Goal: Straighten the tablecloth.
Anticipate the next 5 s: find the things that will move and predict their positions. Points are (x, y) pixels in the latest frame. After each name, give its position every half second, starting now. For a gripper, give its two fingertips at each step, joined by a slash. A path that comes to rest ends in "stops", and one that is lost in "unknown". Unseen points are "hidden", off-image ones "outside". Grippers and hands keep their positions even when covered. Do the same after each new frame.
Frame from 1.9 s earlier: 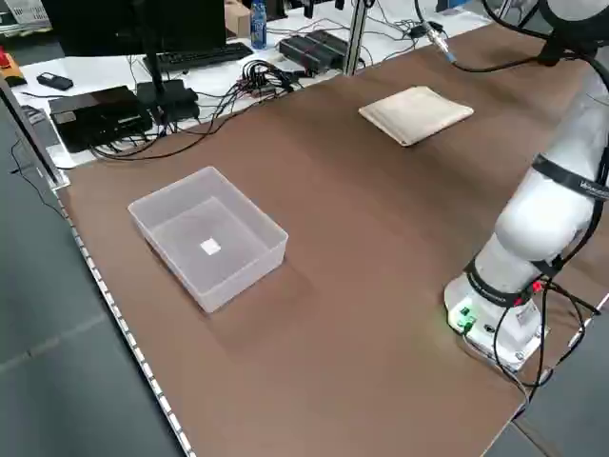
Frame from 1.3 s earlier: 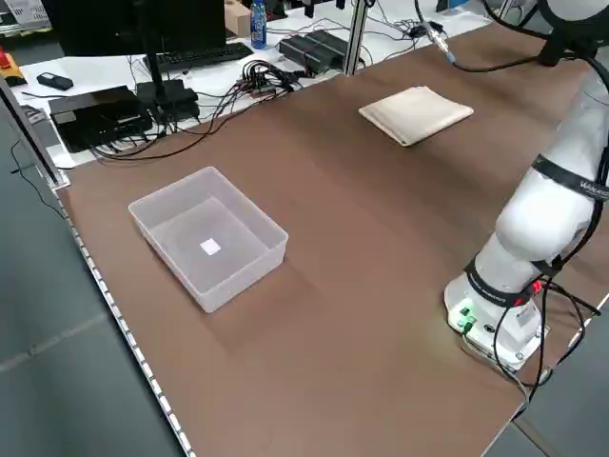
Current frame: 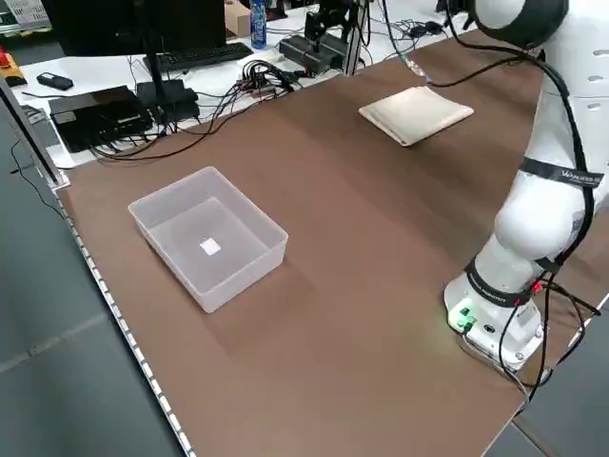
left gripper: (315, 50)/(345, 42) (322, 60)/(351, 51) (329, 70)/(356, 60) (335, 80)/(361, 69) (343, 89)/(366, 78) (350, 98)/(372, 87) (356, 104)/(378, 92) (362, 108)/(384, 97) (368, 112)/(390, 101) stops
right gripper: (445, 26)/(464, 30) (435, 47)/(452, 51) (426, 69)/(440, 72) (418, 86)/(430, 89) (418, 88)/(427, 90) stops

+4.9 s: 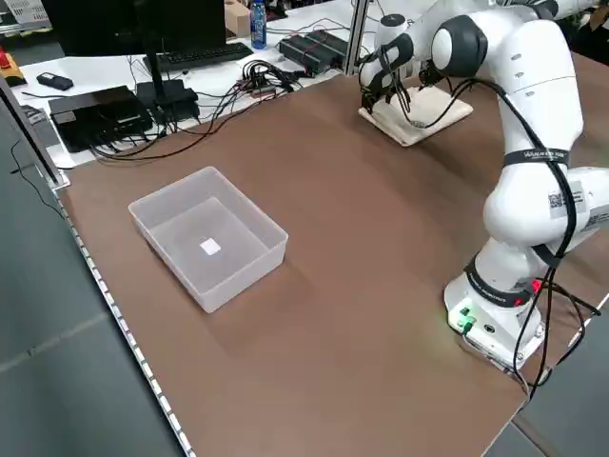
cream tablecloth: (416, 114) (416, 115) (416, 115) (416, 116) (418, 116) (420, 115) (430, 118) (438, 121) (441, 128) stops
left gripper: (370, 114)/(389, 103) (374, 114)/(385, 108) (379, 114)/(382, 112) (393, 107)/(396, 106) (411, 102)/(414, 101) (436, 101)/(439, 100) (453, 112)/(458, 111) (463, 111)/(472, 108) (461, 92)/(478, 86) (446, 67)/(470, 60) (412, 33)/(439, 28)
right gripper: (419, 90)/(424, 90) (419, 90)/(424, 90) (419, 90)/(424, 90) (419, 90)/(425, 90) (420, 90)/(425, 90) (421, 89)/(425, 90) (421, 89)/(425, 90) (421, 89)/(427, 91) (421, 89)/(435, 92) (424, 83)/(442, 86) (432, 67)/(448, 71)

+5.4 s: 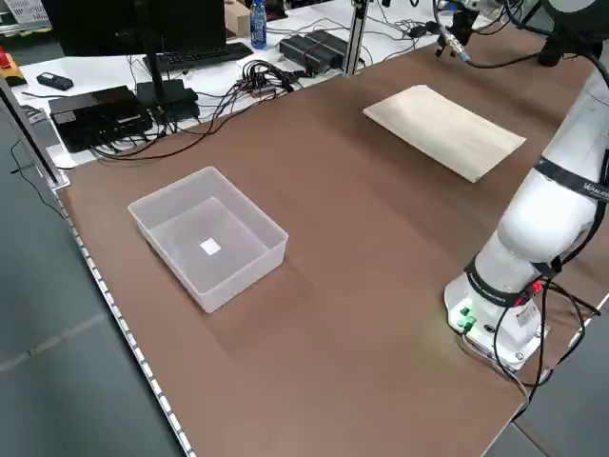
cream tablecloth: (443, 131) (443, 131) (443, 131) (443, 131) (443, 131) (443, 131) (444, 131) (444, 131) (444, 130) (449, 122) (453, 113)
left gripper: (385, 7)/(415, 3) (368, 8)/(398, 3) (351, 9)/(380, 3) (339, 12)/(368, 5) (333, 17)/(363, 9) (328, 22)/(359, 13) stops
right gripper: (438, 55)/(453, 59) (448, 65)/(459, 71) (459, 76)/(465, 82) (465, 85)/(469, 93) (463, 94)/(467, 101) (461, 102)/(466, 109) (459, 106)/(463, 112) (457, 109)/(461, 113) (456, 112)/(459, 114) (461, 105)/(464, 107) (466, 97)/(469, 99)

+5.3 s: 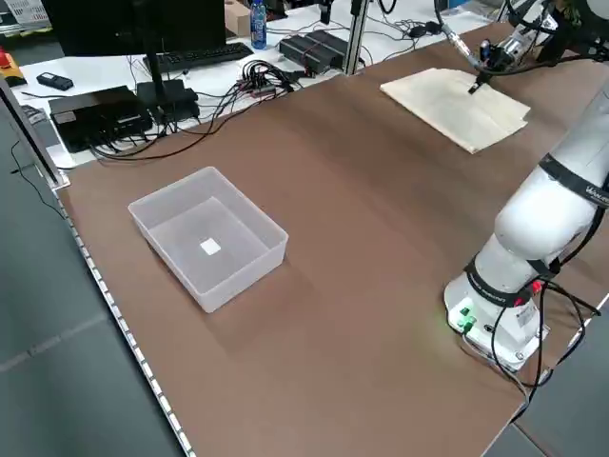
cream tablecloth: (456, 108) (464, 104) (472, 101) (479, 98) stops
right gripper: (469, 92)/(472, 94) (477, 89)/(479, 90) (484, 85)/(487, 87) (490, 80)/(493, 82) (491, 72)/(494, 75) (492, 63)/(494, 67) (492, 61)/(495, 66) (493, 69)/(496, 75) (495, 77)/(497, 84) stops

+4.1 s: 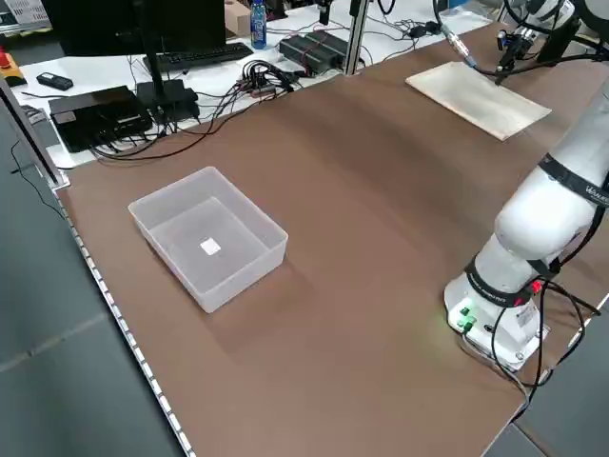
right gripper: (495, 79)/(498, 86) (492, 80)/(496, 86) (492, 81)/(496, 87) (493, 82)/(496, 87) (493, 84)/(496, 87) (491, 83)/(494, 86) (490, 82)/(493, 85) (490, 81)/(493, 83) (489, 76)/(492, 79) (490, 59)/(493, 62) (475, 59)/(478, 62)

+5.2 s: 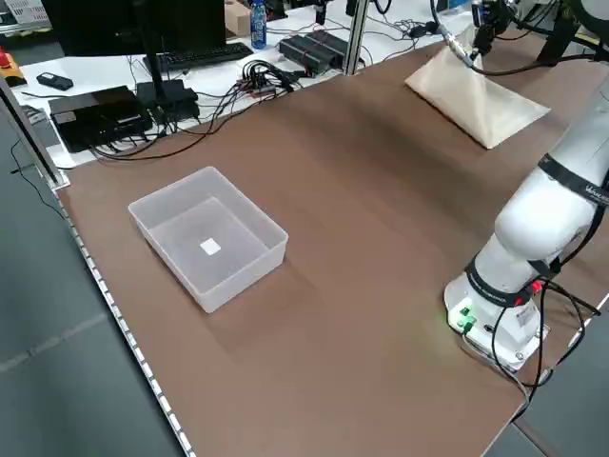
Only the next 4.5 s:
cream tablecloth: (474, 96) (468, 100) (463, 104) (456, 110) (448, 119) (442, 125) stops
right gripper: (469, 59)/(472, 62) (457, 66)/(461, 68) (446, 73)/(449, 75) (438, 71)/(442, 76) (437, 55)/(442, 69) (437, 46)/(442, 65) outside outside outside outside

